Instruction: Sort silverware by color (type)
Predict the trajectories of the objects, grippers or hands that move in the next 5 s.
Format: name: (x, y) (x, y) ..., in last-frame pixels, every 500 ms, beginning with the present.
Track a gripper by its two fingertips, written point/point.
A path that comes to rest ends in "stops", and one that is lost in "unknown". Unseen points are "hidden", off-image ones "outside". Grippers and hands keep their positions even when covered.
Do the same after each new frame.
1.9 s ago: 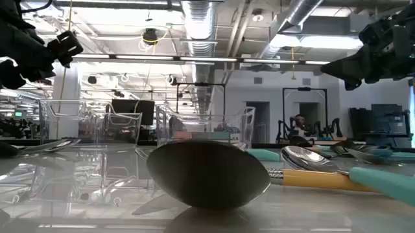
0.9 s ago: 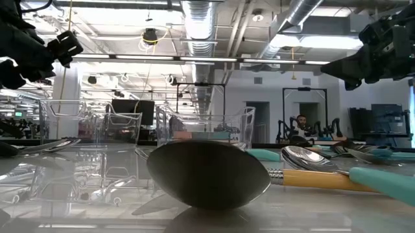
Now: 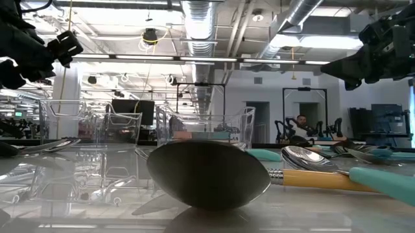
robot's left gripper: (58, 72)/(70, 66) (58, 73)/(70, 66) (58, 72)/(70, 66) (58, 73)/(70, 66) (61, 72)/(73, 65) (71, 70)/(82, 62) (74, 69)/(84, 61) (74, 71)/(84, 63) (75, 73)/(86, 65) (76, 77)/(87, 71) (87, 77)/(97, 71)
robot's right gripper: (322, 72)/(321, 73) (322, 72)/(321, 73) (322, 72)/(321, 73) (322, 72)/(321, 73) (322, 71)/(321, 72) (321, 48)/(320, 49) (308, 50)/(308, 51) (308, 72)/(311, 75) (327, 106)/(338, 111) (343, 130)/(352, 131) (346, 127)/(355, 128)

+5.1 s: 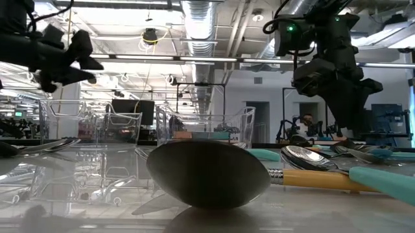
blue metallic spoon: (363, 153) (363, 153) (363, 153) (363, 153) (363, 153) (363, 153) (357, 152) (285, 100) (224, 49) (203, 94) (204, 120)
robot's left gripper: (97, 75)/(104, 68) (109, 74)/(113, 66) (110, 72)/(113, 68) stops
robot's right gripper: (346, 127)/(354, 128) (345, 128)/(354, 129) (347, 129)/(357, 129) (363, 146)/(380, 143) (347, 147)/(363, 146) (355, 162)/(369, 162) (338, 155)/(339, 155) (285, 102)/(286, 102) (224, 51)/(224, 51) (195, 95)/(195, 95) (203, 119)/(204, 118)

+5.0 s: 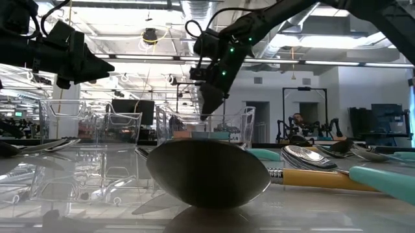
robot's left gripper: (109, 75)/(113, 70) (109, 75)/(113, 70) (109, 75)/(113, 70) (109, 75)/(113, 71) (107, 76)/(112, 72) (115, 70)/(113, 63) (119, 82)/(120, 76) (168, 84)/(170, 76) (216, 118)/(222, 115) (216, 147)/(223, 148) (208, 155)/(215, 157)
robot's right gripper: (203, 119)/(204, 118) (206, 76)/(210, 77) (280, 59)/(282, 64) (337, 112)/(345, 114) (329, 118)/(338, 121) (283, 107)/(288, 114) (267, 102)/(269, 108) (286, 110)/(284, 114) (325, 112)/(319, 118) (322, 114)/(315, 118) (309, 114)/(304, 118)

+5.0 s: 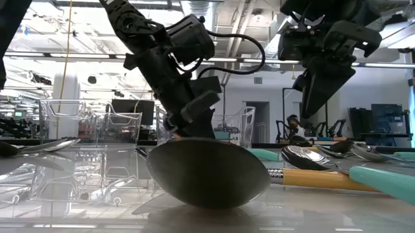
yellow-handled spoon: hidden (211, 151) (211, 151) (211, 151) (211, 151) (214, 151) (233, 132) (227, 79) (183, 81) (131, 98) (98, 115)
robot's left gripper: (208, 155)/(215, 157) (218, 149)/(220, 149) (247, 124)/(247, 124) (222, 147)/(226, 147) (206, 154)/(214, 157) (206, 159)/(207, 160) (238, 135)/(240, 134) (246, 84)/(247, 82) (165, 41)/(166, 40) (104, 101)/(106, 101) (100, 110)/(106, 111)
robot's right gripper: (309, 114)/(304, 118) (310, 113)/(306, 117) (319, 114)/(314, 119) (317, 114)/(313, 119) (316, 115)/(311, 119) (317, 114)/(313, 119) (325, 112)/(321, 118) (327, 80)/(322, 87) (304, 68)/(300, 74) (284, 70)/(281, 74) (286, 71)/(283, 75)

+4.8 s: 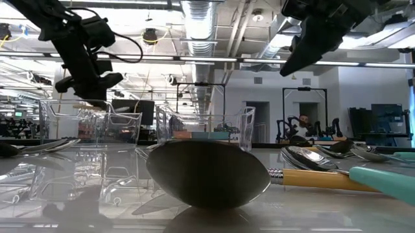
yellow-handled spoon: (101, 108) (93, 125) (86, 142) stops
black spoon: (342, 148) (342, 148) (342, 148) (342, 148) (342, 148) (345, 150) (328, 144) (231, 38) hidden hidden hidden
robot's left gripper: (101, 110)/(104, 110) (106, 105)/(114, 105) (158, 64)/(160, 58) (175, 68)/(174, 64) (178, 71)/(177, 69) (179, 70)/(180, 68) (179, 71)/(180, 69) (176, 76)/(175, 75) (167, 86)/(165, 83) stops
robot's right gripper: (286, 70)/(282, 74) (289, 69)/(286, 75) (323, 74)/(320, 84) (346, 129)/(349, 130) (347, 142)/(350, 143) (357, 162)/(361, 161) (330, 150)/(331, 150) (229, 43)/(229, 44) (203, 88)/(204, 88) (203, 104)/(205, 105) (275, 82)/(277, 84)

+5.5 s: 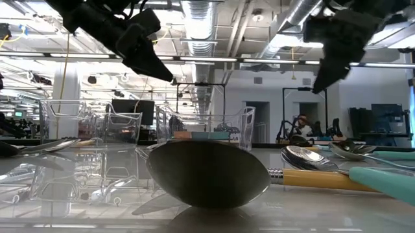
teal-handled utensil: (332, 148) (332, 148) (332, 148) (332, 148) (332, 148) (332, 148) (334, 131) (325, 74) hidden hidden hidden
robot's left gripper: (172, 80)/(172, 79) (173, 79)/(174, 75) (172, 77)/(173, 70) (177, 64)/(178, 58) (171, 73)/(171, 68) (170, 74)/(171, 70) (169, 74)/(169, 70) (168, 73)/(168, 69) (170, 71)/(170, 67) (177, 61)/(180, 57) (176, 63)/(181, 55)
robot's right gripper: (315, 86)/(314, 92) (318, 87)/(319, 95) (321, 88)/(322, 96) (337, 102)/(342, 103) (334, 133)/(342, 132) (341, 153)/(348, 151) (340, 135)/(342, 135) (306, 74)/(307, 75) outside outside outside

